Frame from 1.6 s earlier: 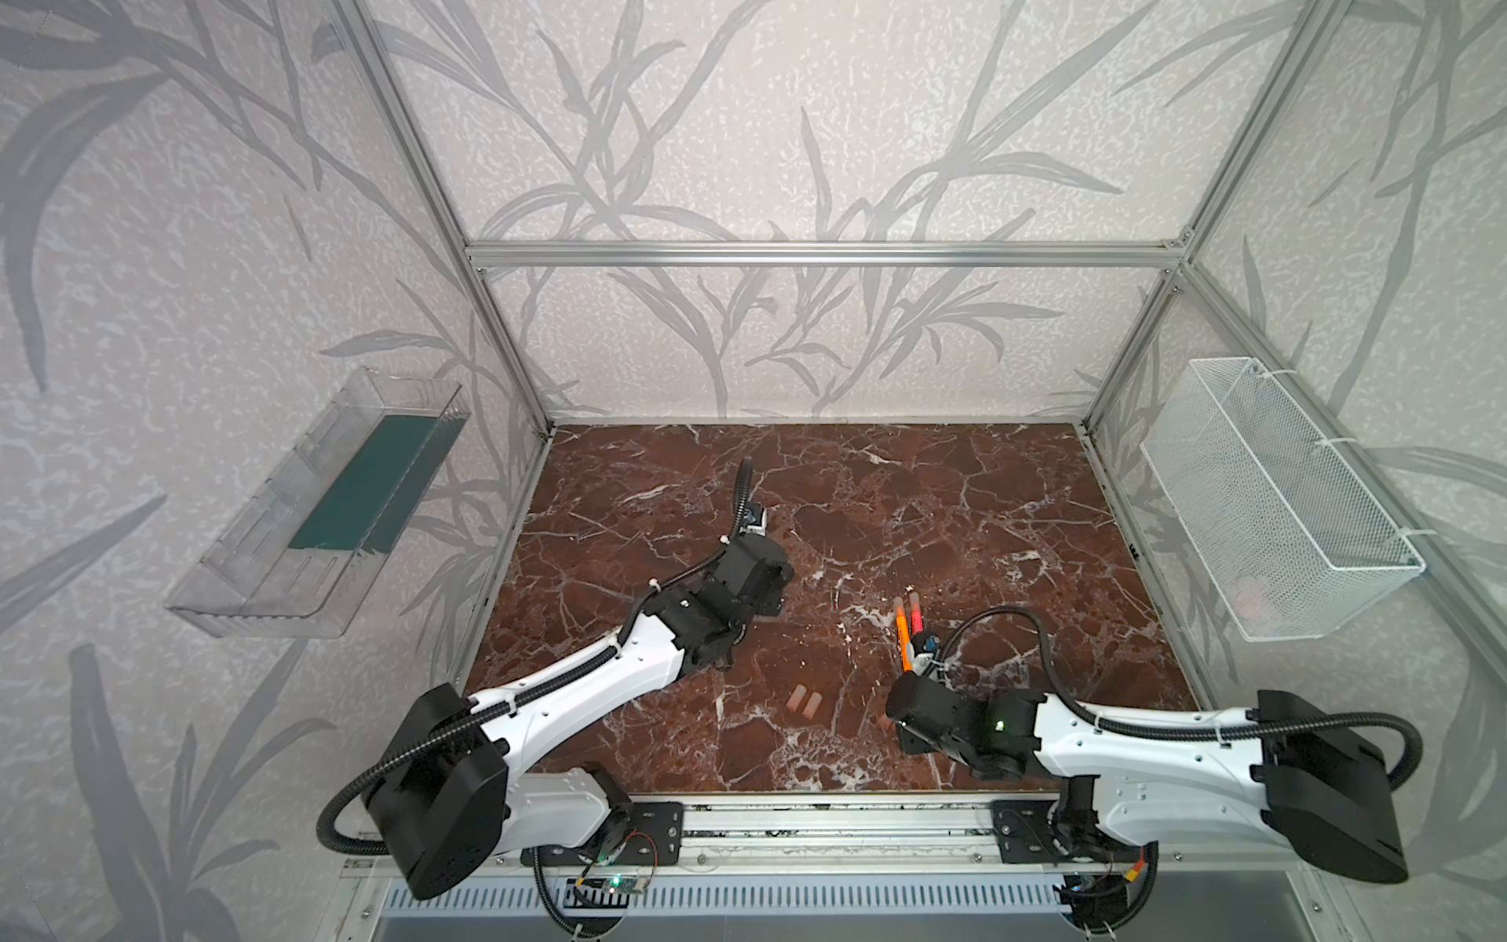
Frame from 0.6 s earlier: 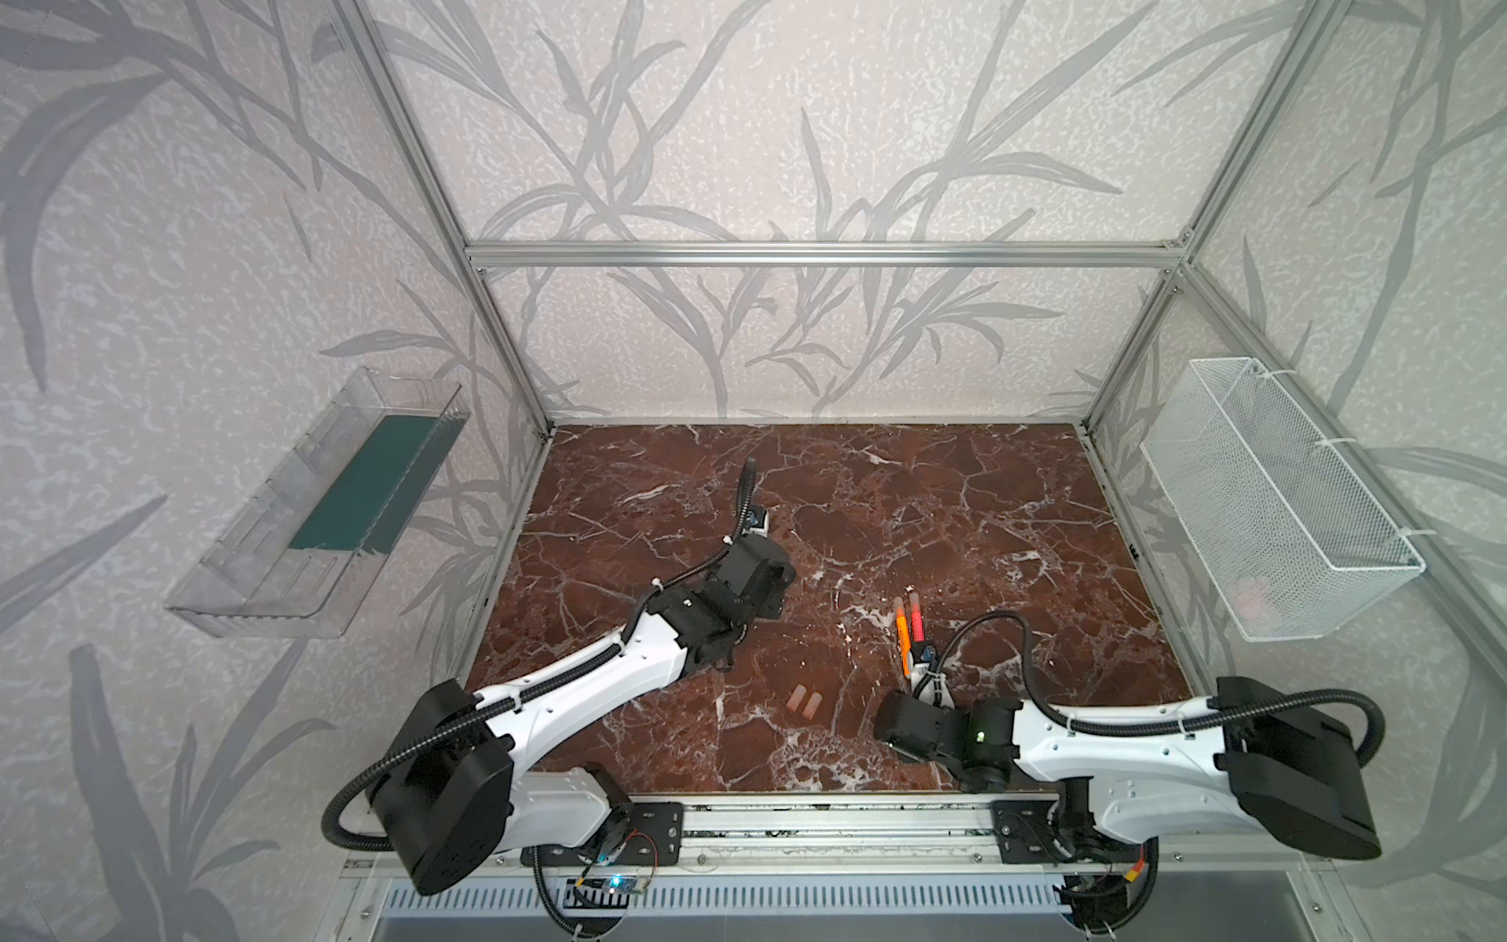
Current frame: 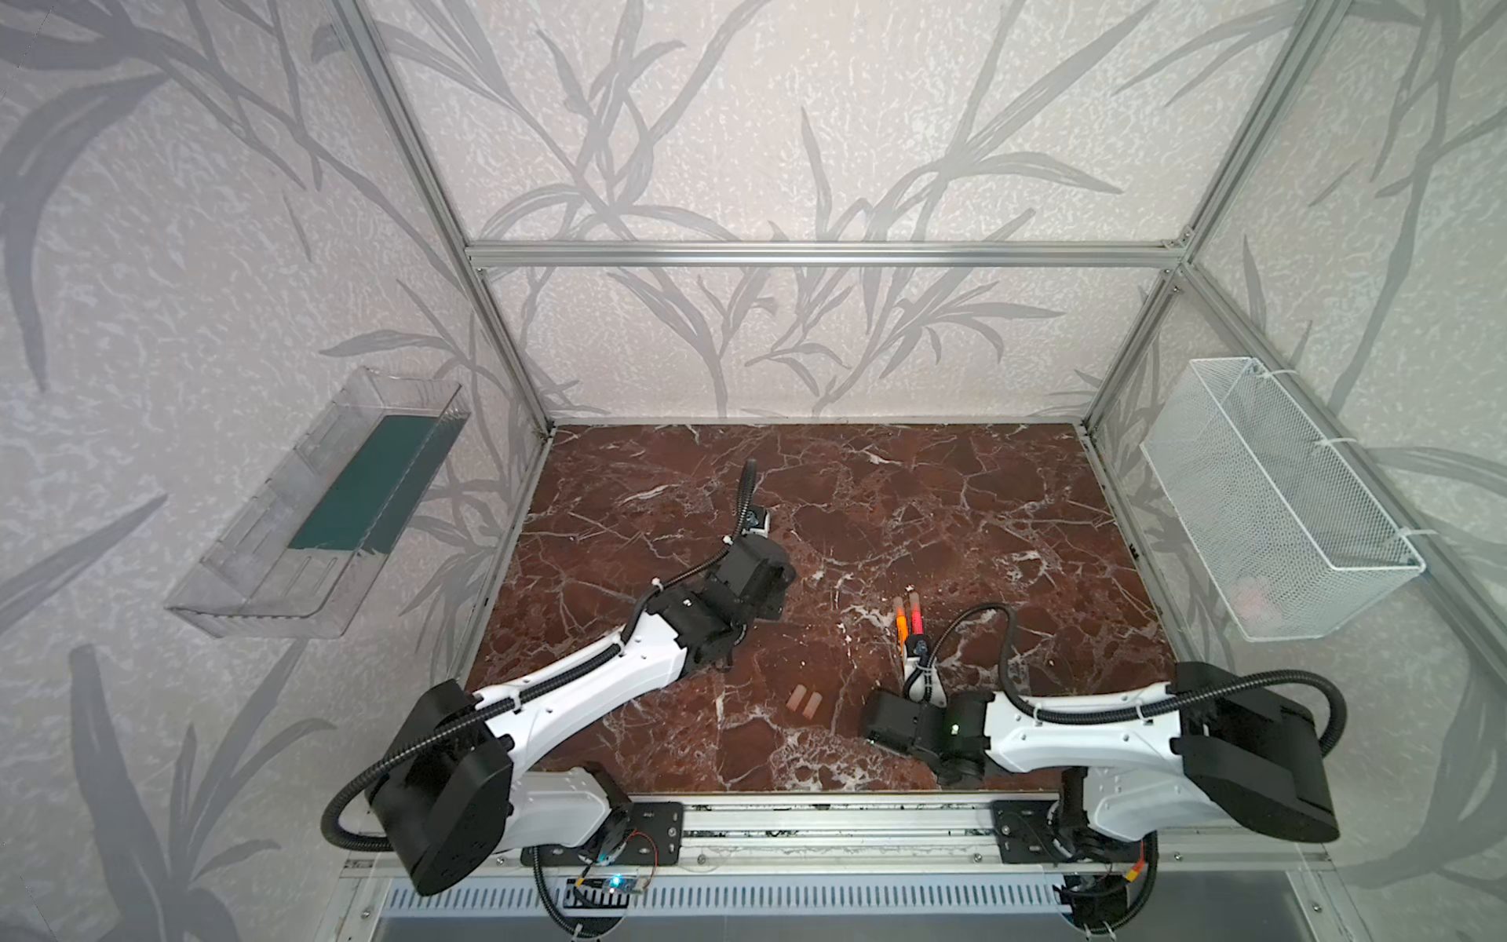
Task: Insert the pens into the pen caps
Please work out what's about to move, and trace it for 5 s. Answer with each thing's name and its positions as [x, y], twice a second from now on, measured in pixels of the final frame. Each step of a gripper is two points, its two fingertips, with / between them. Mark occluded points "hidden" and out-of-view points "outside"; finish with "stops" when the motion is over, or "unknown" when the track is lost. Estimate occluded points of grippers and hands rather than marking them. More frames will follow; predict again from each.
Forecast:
purple pen: hidden hidden hidden [855, 635] [895, 664] [905, 669] [910, 670] [911, 669] [910, 666] [902, 660] [894, 652]
translucent pink pen cap: hidden hidden hidden hidden [954, 627] [941, 621] [934, 620] [928, 622] [922, 622] [913, 622] [905, 618]
left gripper: [758, 598]/[772, 601] [758, 598]/[772, 601] [784, 611]/[799, 616] [844, 649]/[861, 657] [884, 677]/[901, 686] [894, 680]/[911, 690] [899, 682]/[915, 691] [902, 681]/[918, 690] [900, 677]/[917, 687] [892, 672]/[909, 682] [884, 666]/[902, 676]
right gripper: [878, 725]/[885, 714] [883, 721]/[890, 709] [901, 686]/[908, 674] [940, 636]/[945, 622] [955, 629]/[962, 614] [943, 622]/[951, 606] [937, 620]/[944, 605] [929, 622]/[936, 608] [921, 622]/[928, 608] [911, 622]/[918, 608] [904, 619]/[911, 605]

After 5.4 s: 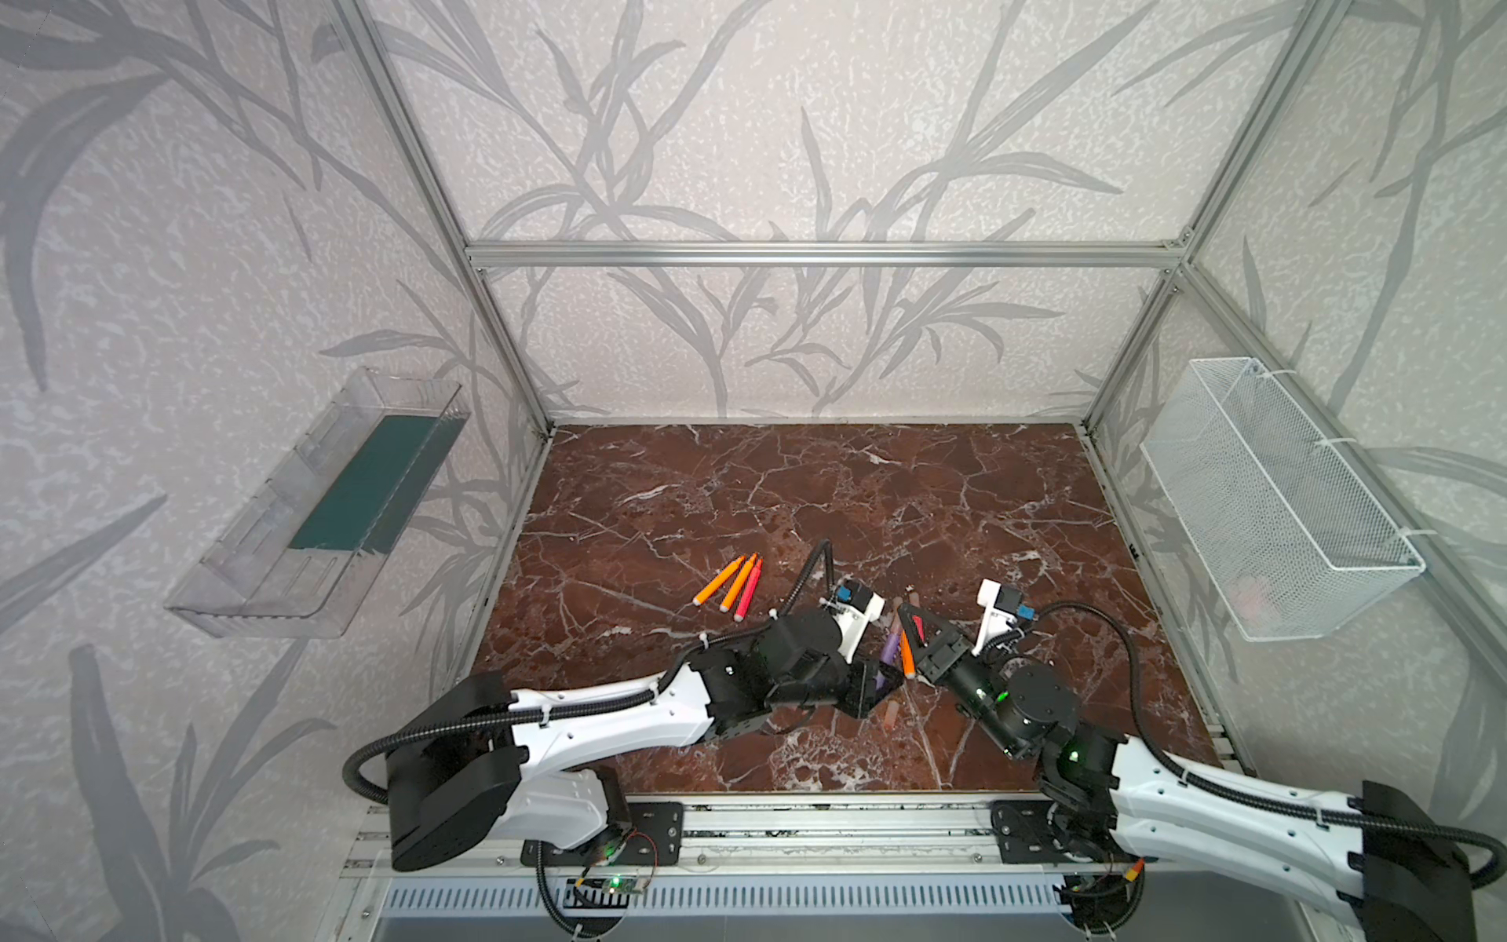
purple pen: [888, 645] [881, 631] [880, 646] [878, 648] [876, 648] [869, 638] [847, 644] [824, 650] [821, 603] [824, 555] [845, 610]
translucent pink pen cap: [900, 615] [892, 603] [890, 618] [888, 620] [885, 622] [878, 612] [857, 617] [836, 622] [829, 577] [828, 528] [855, 584]
left gripper: [878, 662]/[897, 671] [869, 650]/[888, 657] [870, 660]/[887, 669] [866, 662]/[885, 671] [864, 662]/[883, 671] [857, 652]/[874, 662] [834, 658]/[850, 668] [810, 664]/[826, 674] [810, 621]/[827, 630] [816, 577]/[836, 582] [832, 627]/[851, 634]
right gripper: [900, 617]/[907, 603] [904, 615]/[918, 603] [890, 613]/[905, 599] [883, 605]/[900, 593] [885, 603]/[902, 591] [878, 596]/[895, 584] [857, 604]/[872, 591] [836, 612]/[850, 598] [832, 647]/[852, 633] [841, 668]/[858, 657] [863, 635]/[882, 624]

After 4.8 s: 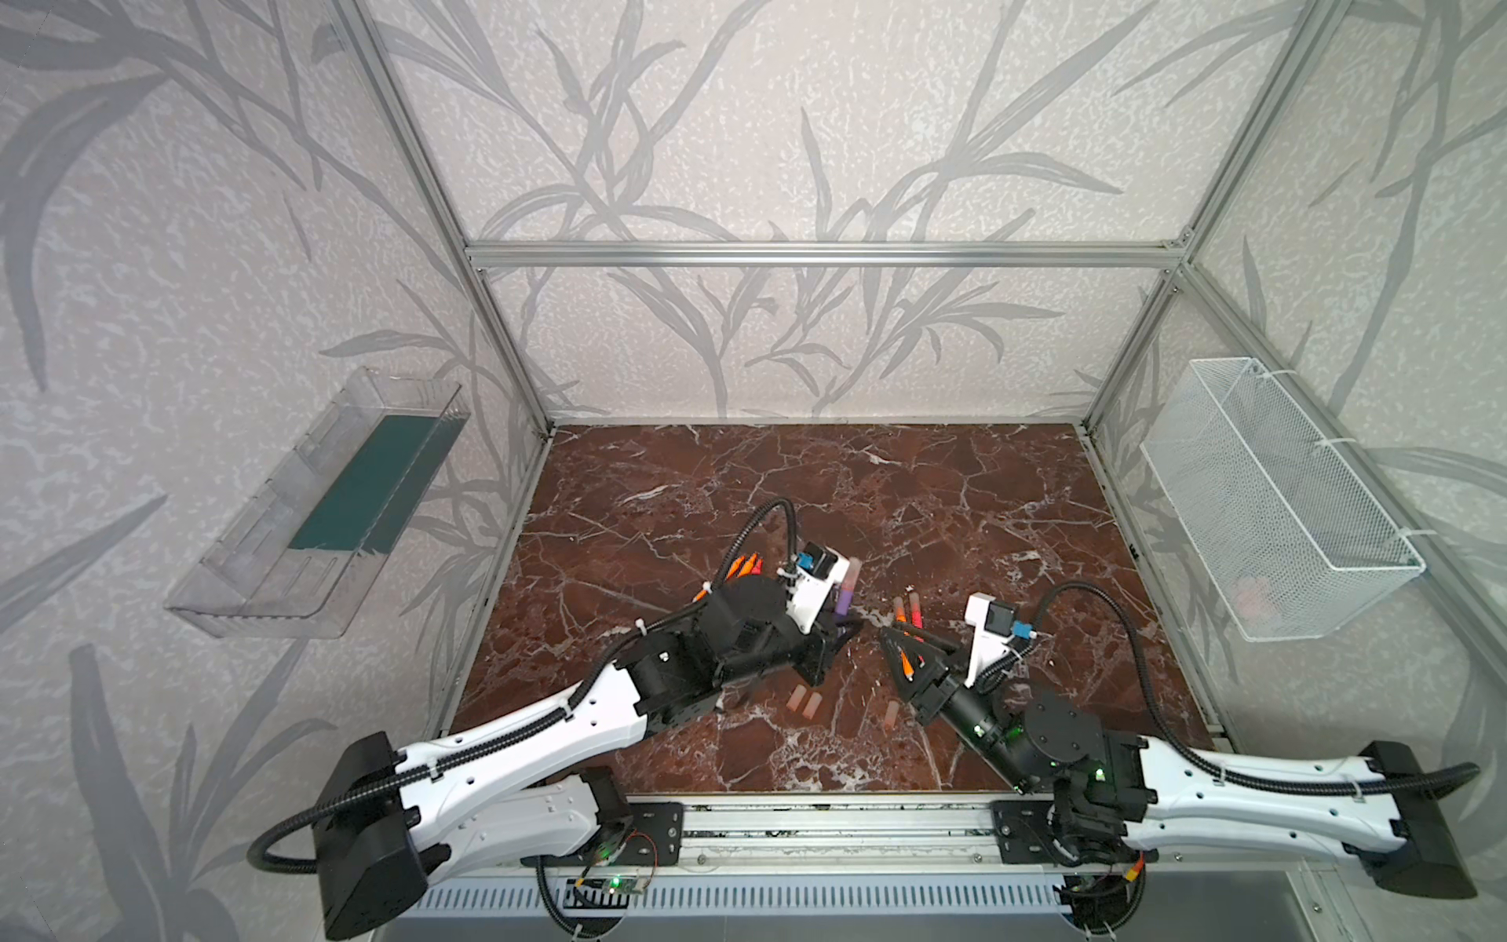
purple pen: [843, 598] [848, 624] [848, 636] [851, 636] [852, 636] [852, 636] [851, 636] [869, 647] [888, 655] [893, 655] [899, 659]
translucent pink pen cap: [852, 572] [857, 598] [857, 610] [861, 610] [862, 610] [862, 610] [860, 610] hidden hidden hidden hidden
left gripper: [831, 615]/[850, 622] [834, 641]/[852, 648] [836, 650]/[855, 657] [840, 650]/[858, 657] [841, 650]/[859, 657] [840, 650]/[859, 657] [837, 648]/[859, 657] [792, 639]/[818, 646] [741, 625]/[768, 630] [731, 614]/[757, 619] [732, 604]/[758, 608]
right gripper: [878, 636]/[897, 626] [845, 633]/[864, 622] [848, 626]/[867, 612] [853, 604]/[874, 597] [865, 598]/[886, 592] [856, 621]/[872, 609] [852, 628]/[865, 616] [866, 639]/[879, 633] [878, 638]/[895, 636] stops

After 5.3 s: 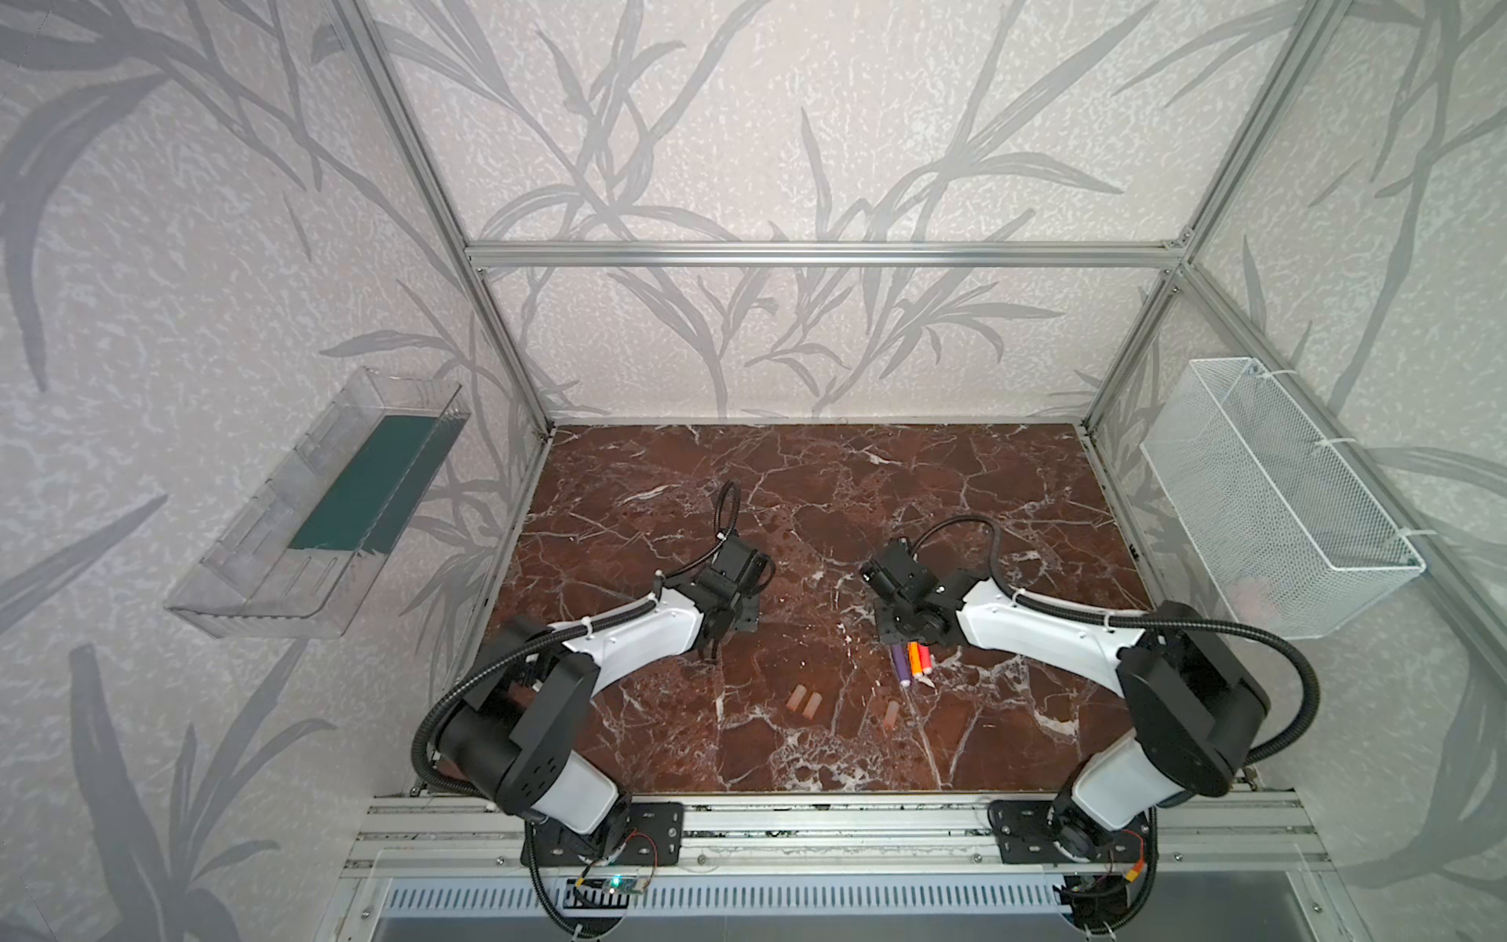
pink pen: hidden hidden hidden hidden hidden [850, 617] [856, 636] [855, 635] [852, 631] [823, 589] [791, 557]
left gripper: [737, 593]/[763, 601] [741, 593]/[761, 601] [743, 593]/[759, 599] [744, 593]/[758, 598] [786, 613]/[801, 619] [830, 634]/[847, 641] [842, 647]/[858, 656] [841, 647]/[858, 655] [839, 646]/[856, 653] [812, 606]/[830, 612] [779, 584]/[796, 588]
right gripper: [881, 631]/[902, 626] [894, 631]/[911, 624] [904, 633]/[918, 623] [913, 636]/[925, 622] [886, 629]/[898, 616] [857, 622]/[869, 610] [859, 616]/[871, 604] [858, 621]/[870, 608] [856, 629]/[868, 616] [876, 633]/[889, 621] [889, 665]/[903, 651]

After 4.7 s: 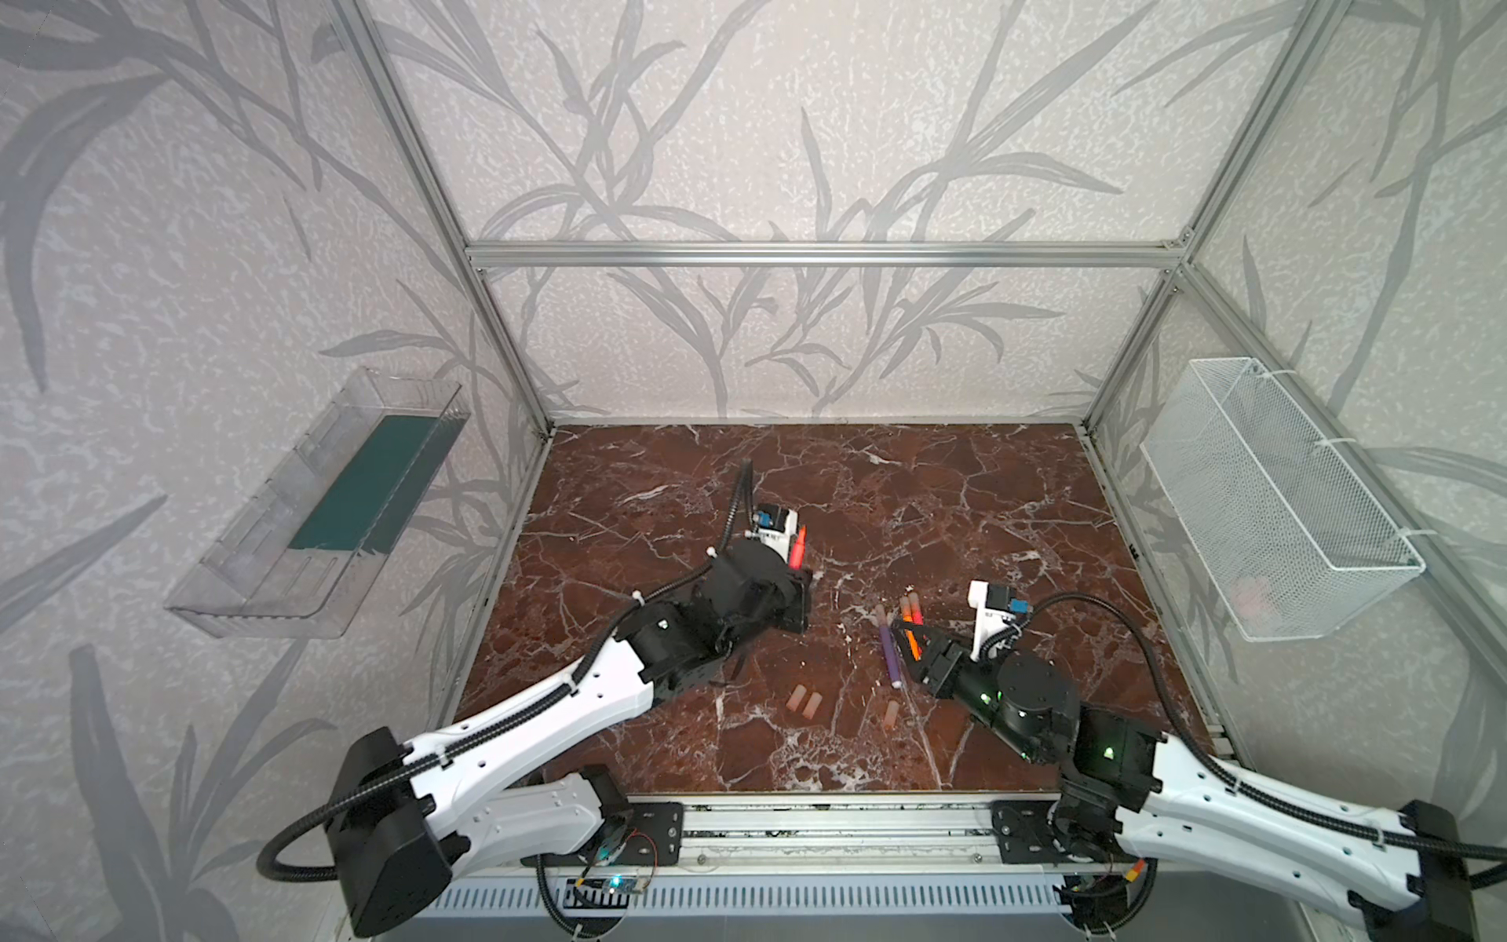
pink pen: [798, 553] [784, 560] hidden hidden hidden hidden [782, 553] [841, 613] [888, 665] [900, 676] [902, 676]
translucent pink pen cap: [890, 714] [890, 714] hidden hidden hidden hidden hidden [935, 638] stops
left gripper: [789, 572]/[808, 577] [770, 593]/[787, 598] [782, 603]/[798, 608] [782, 603]/[798, 608] [782, 602]/[798, 607] [782, 599]/[798, 604] [778, 583]/[795, 586] [828, 629]/[846, 636] [873, 678]/[889, 687] [885, 690]/[902, 699] [888, 690]/[904, 699]
right gripper: [895, 633]/[909, 622] [883, 692]/[897, 676] [884, 719]/[899, 703] [879, 722]/[894, 707] [885, 717]/[897, 705] [897, 708]/[907, 696] [917, 663]/[925, 650] [932, 636]/[939, 622] stops

